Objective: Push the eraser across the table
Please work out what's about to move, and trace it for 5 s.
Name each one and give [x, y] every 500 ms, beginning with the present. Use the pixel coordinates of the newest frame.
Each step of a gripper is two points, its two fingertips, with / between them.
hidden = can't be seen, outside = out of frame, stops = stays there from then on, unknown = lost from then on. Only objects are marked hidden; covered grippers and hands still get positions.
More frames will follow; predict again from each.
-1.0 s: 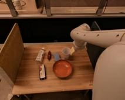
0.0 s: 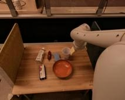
robot's right gripper: [72, 55]/[84, 50] [72, 55]/[84, 50] [75, 54]/[80, 52] [73, 54]/[74, 53] [64, 60]/[65, 60] [64, 60]/[65, 59] [57, 65]/[58, 64] [51, 71]/[51, 70] [49, 73]/[50, 72] [47, 73]/[48, 73] [47, 73]/[47, 72]

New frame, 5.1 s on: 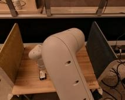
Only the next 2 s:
black eraser with white label: [42, 72] [40, 72] [37, 71] [34, 69] [34, 69]
robot's right gripper: [47, 73]/[48, 73] [47, 76]/[48, 75] [41, 73]/[41, 72] [36, 69]/[37, 68] [47, 63]/[48, 62]

